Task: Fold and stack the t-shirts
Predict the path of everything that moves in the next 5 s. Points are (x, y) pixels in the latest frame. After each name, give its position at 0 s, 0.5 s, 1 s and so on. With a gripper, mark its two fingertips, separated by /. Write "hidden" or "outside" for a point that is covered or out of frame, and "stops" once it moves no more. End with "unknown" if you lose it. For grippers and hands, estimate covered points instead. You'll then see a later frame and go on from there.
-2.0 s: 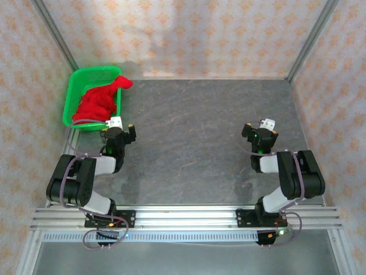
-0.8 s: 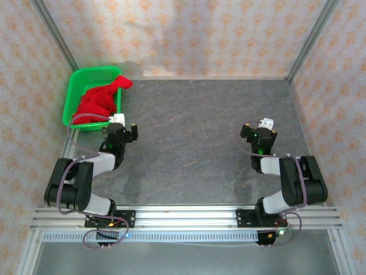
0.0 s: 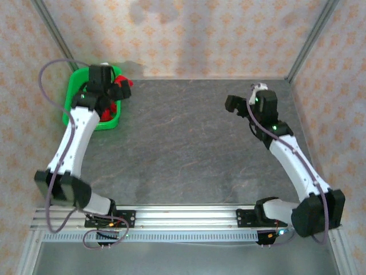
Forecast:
red t-shirt with bear print: (99, 102) (99, 102) (99, 102) (100, 101) (107, 93) (146, 66) (161, 85) (185, 103) (186, 115) (188, 128) (188, 130)
robot's left gripper: (100, 92)/(123, 87) (90, 109)/(107, 102) (100, 107)/(110, 100) (106, 103)/(106, 103) (96, 46)/(96, 46) outside outside (185, 15)/(185, 15) (220, 103)/(220, 103) (225, 131)/(228, 130) (198, 107)/(211, 97)
robot's right gripper: (230, 99)/(250, 103) (189, 109)/(208, 111) (181, 113)/(198, 116) (173, 117)/(191, 119) (173, 112)/(191, 114) (186, 99)/(201, 107) (210, 83)/(224, 95) (211, 96)/(225, 107) (222, 112)/(237, 123) (251, 111)/(260, 128) (232, 121)/(240, 138)

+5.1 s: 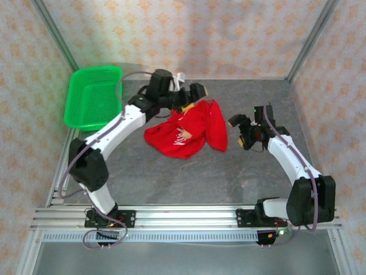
red t-shirt with bear print: (188, 130) (188, 130) (188, 130) (188, 130) (189, 129) (188, 125) (187, 102) (192, 79) (195, 116) (196, 123) (196, 123)
robot's left gripper: (194, 104)/(207, 95) (158, 122)/(170, 112) (156, 125)/(167, 117) (166, 112)/(176, 105) (170, 112)/(178, 106) (179, 109)/(179, 109) (157, 52)/(157, 52) (136, 35)/(136, 35) (149, 123)/(149, 122) (131, 150)/(143, 142) (141, 123)/(152, 115)
robot's right gripper: (230, 124)/(239, 139) (221, 146)/(227, 158) (221, 146)/(224, 155) (223, 150)/(223, 151) (230, 133)/(230, 133) (237, 120)/(237, 120) (252, 80)/(252, 80) (270, 64)/(270, 64) (258, 131)/(258, 132) (259, 150)/(262, 157) (251, 136)/(259, 149)

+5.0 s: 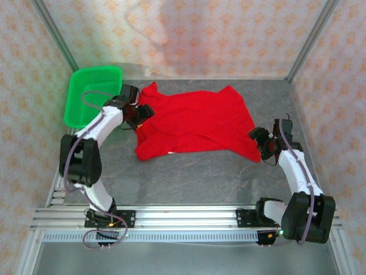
robot's left gripper: (141, 123)/(152, 115) (143, 122)/(150, 118) (139, 123)/(146, 118) (141, 123)/(145, 120) (142, 123)/(144, 121) (143, 121)/(143, 121) (144, 115)/(144, 115) (144, 118)/(145, 117) (144, 122)/(147, 121) (145, 119)/(145, 119) (147, 110)/(147, 110)
robot's right gripper: (251, 136)/(259, 148) (243, 132)/(253, 145) (243, 130)/(252, 143) (243, 129)/(252, 141) (243, 129)/(252, 141) (243, 129)/(253, 141) (245, 130)/(255, 142) (245, 132)/(255, 145) (245, 133)/(254, 146) (248, 139)/(258, 152) (254, 152)/(261, 164)

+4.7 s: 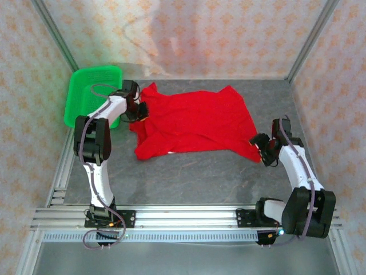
red t-shirt with bear print: (196, 123) (195, 123) (194, 122) (192, 121) (189, 116) (185, 111) (184, 102) (195, 88) (203, 87) (209, 68) (202, 58)
robot's left gripper: (146, 117)/(146, 117) (147, 109)/(147, 109) (144, 105)/(144, 105) (143, 114)/(143, 114) (140, 109)/(140, 109) (138, 116)/(138, 116) (124, 66)/(124, 66) (101, 25)/(101, 25) (120, 10)/(120, 10) (127, 8)/(127, 8) outside
robot's right gripper: (252, 144)/(261, 157) (253, 153)/(259, 163) (255, 157)/(256, 158) (261, 140)/(261, 140) (264, 128)/(264, 128) (261, 139)/(261, 139) (272, 93)/(272, 94) (289, 56)/(289, 56) (291, 41)/(291, 41) (294, 26)/(294, 26) (306, 26)/(306, 27)

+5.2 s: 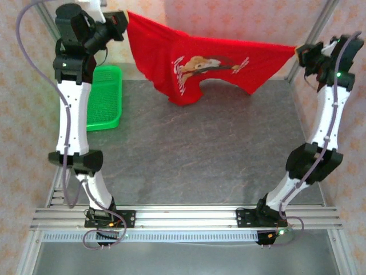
red t-shirt with bear print: (198, 60) (200, 116) (196, 131) (196, 135) (197, 137) stops
robot's left gripper: (124, 12)/(124, 12) (129, 121)/(129, 121) (120, 160)/(120, 160) (118, 172)/(118, 172) (119, 173)/(119, 173) (114, 179)/(125, 169) (120, 175)/(131, 164) (126, 180)/(135, 171) (133, 172)/(134, 172) (132, 166)/(132, 166) (133, 165)/(133, 165)
robot's right gripper: (297, 49)/(297, 49) (268, 126)/(268, 126) (261, 162)/(261, 162) (265, 173)/(265, 173) (265, 174)/(265, 174) (265, 172)/(269, 179) (266, 170)/(271, 181) (266, 170)/(271, 181) (266, 170)/(271, 181) (265, 170)/(271, 180) (265, 173)/(269, 181)

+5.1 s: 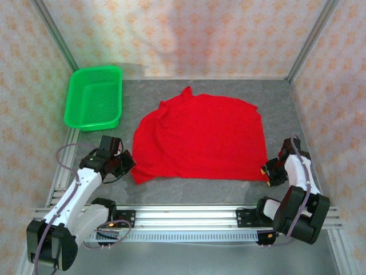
red t-shirt with bear print: (199, 139) (200, 137) (201, 133) (201, 134) (202, 135) (202, 136) (202, 136) (201, 134) (200, 129) (201, 127) (201, 127)
robot's left gripper: (133, 164)/(133, 164) (134, 160)/(134, 160) (135, 146)/(135, 146) (139, 135)/(139, 135) (139, 136)/(139, 136) (139, 137)/(139, 137) (139, 139)/(139, 139) (139, 138)/(139, 138) (139, 128)/(139, 128) (142, 118)/(142, 118) (144, 112)/(144, 112)
robot's right gripper: (264, 174)/(268, 181) (266, 176)/(266, 177) (271, 165)/(271, 165) (272, 156)/(272, 156) (260, 171)/(264, 177) (261, 174)/(265, 182) (262, 177)/(265, 184) (264, 171)/(264, 171) (267, 159)/(267, 159) (267, 149)/(267, 149) (266, 145)/(266, 145)

